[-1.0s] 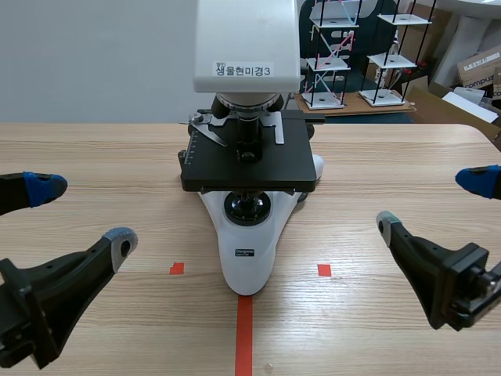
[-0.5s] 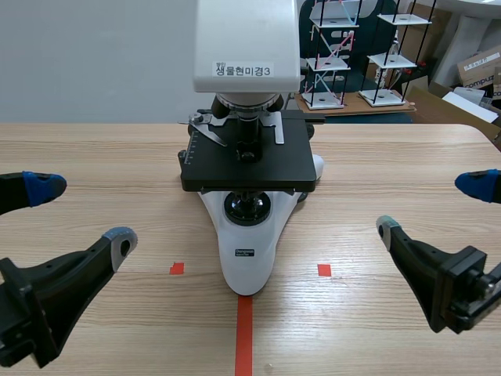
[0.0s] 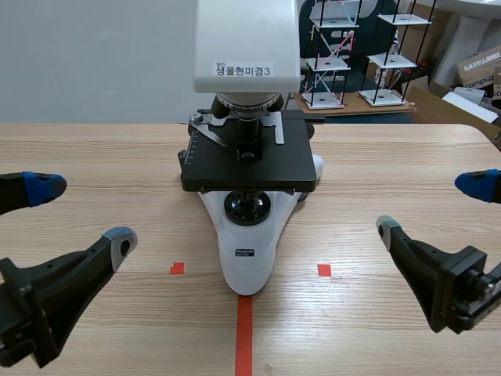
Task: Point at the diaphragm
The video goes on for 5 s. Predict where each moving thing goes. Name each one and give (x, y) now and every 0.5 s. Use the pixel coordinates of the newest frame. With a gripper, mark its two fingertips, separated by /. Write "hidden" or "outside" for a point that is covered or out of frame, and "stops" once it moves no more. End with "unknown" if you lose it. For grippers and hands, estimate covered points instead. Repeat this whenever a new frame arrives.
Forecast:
left gripper: (63, 184)/(131, 233) (64, 185)/(130, 232) (66, 241)/(90, 258) (77, 298)/(83, 302) (146, 266)/(152, 269) (165, 259)/(171, 263) (184, 252)/(190, 256) (192, 249)/(197, 253) stops

